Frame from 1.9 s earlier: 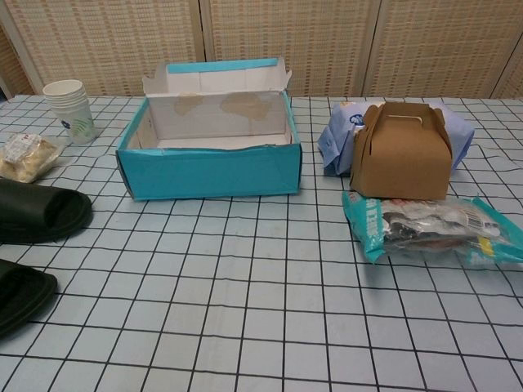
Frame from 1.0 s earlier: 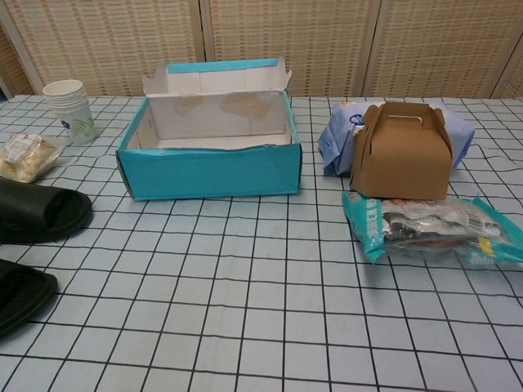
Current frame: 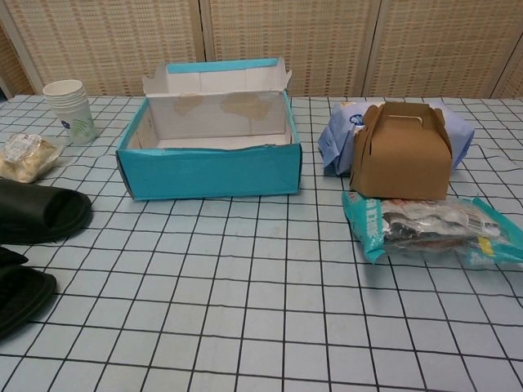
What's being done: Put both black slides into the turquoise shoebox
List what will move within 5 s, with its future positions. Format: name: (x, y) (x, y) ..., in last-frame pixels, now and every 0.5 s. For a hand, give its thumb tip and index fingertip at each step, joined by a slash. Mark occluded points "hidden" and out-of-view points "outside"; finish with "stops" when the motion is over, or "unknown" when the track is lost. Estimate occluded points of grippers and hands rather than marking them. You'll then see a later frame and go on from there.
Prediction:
black slide sandal: (20, 296) (19, 296) (19, 261) (25, 160) (60, 79) (137, 74) (183, 94) (195, 100) (199, 100) (206, 103) (214, 105)
left robot hand: (0, 291)/(28, 260) (0, 289)/(25, 262) (0, 255)/(19, 229) (1, 156)/(30, 127) (43, 71)/(92, 38) (145, 60)/(185, 29) (191, 83)/(224, 60) (204, 89)/(236, 69) (209, 89)/(241, 70) (218, 93)/(248, 76) (224, 94)/(254, 77)
right robot hand: outside outside outside outside outside outside (454, 67)/(462, 0) (345, 84)/(310, 19) (301, 107)/(279, 67) (276, 112)/(263, 86) (270, 105)/(266, 86)

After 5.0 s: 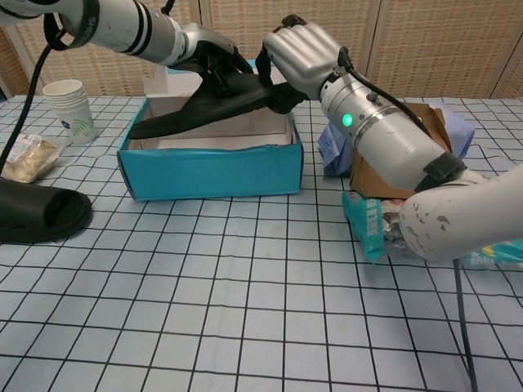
black slide sandal: (214, 105) (221, 90) (239, 100) (230, 109) (208, 118) (206, 139) (209, 143) stops
turquoise shoebox: (212, 138) (212, 138) (212, 138) (212, 138) (212, 138) (202, 140) stops
left robot hand: (224, 94)/(254, 77) (243, 79)/(257, 47) (240, 82)/(258, 56) (239, 37)/(250, 8) (230, 55)/(244, 24) (221, 64)/(239, 33) (212, 62)/(230, 32) (189, 71)/(214, 35) (92, 124)/(131, 75) (0, 191)/(47, 142) (0, 222)/(42, 172)
right robot hand: (270, 105)/(266, 86) (274, 99)/(272, 80) (290, 94)/(284, 77) (284, 106)/(278, 89) (264, 119)/(259, 101) (259, 146)/(255, 128) (265, 144)/(244, 93) (301, 129)/(270, 53) (409, 92)/(400, 0) outside outside

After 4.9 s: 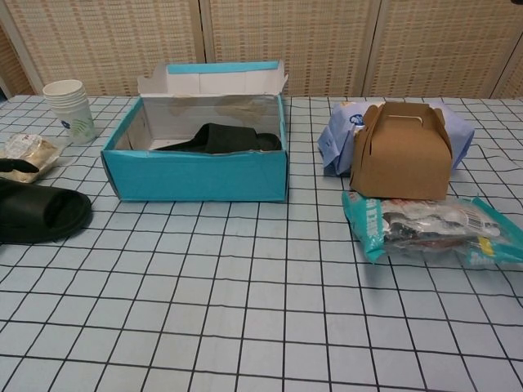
black slide sandal: (211, 145) (211, 145) (211, 145) (211, 145) (211, 145) (211, 145) (211, 145) (188, 152) (167, 156) (162, 157) (163, 163)
black slide sandal: (37, 212) (37, 213) (38, 214) (36, 190) (127, 107) (195, 58) (208, 80) (181, 119) (169, 142) (165, 148) (172, 131)
turquoise shoebox: (200, 140) (200, 140) (200, 140) (200, 140) (200, 140) (200, 140) (200, 140) (178, 145) (160, 147) (157, 148) (163, 152)
left robot hand: (0, 220)/(39, 170) (0, 226)/(51, 180) (0, 229)/(56, 189) (7, 207)/(51, 165) (97, 120)/(146, 73) (170, 65)/(217, 19) (191, 75)/(232, 45) (171, 113)/(210, 95) (167, 139)/(203, 127) (165, 145)/(201, 135) (170, 122)/(216, 95)
right robot hand: outside outside outside outside outside outside outside (516, 80)/(521, 16) (503, 84)/(521, 14) stops

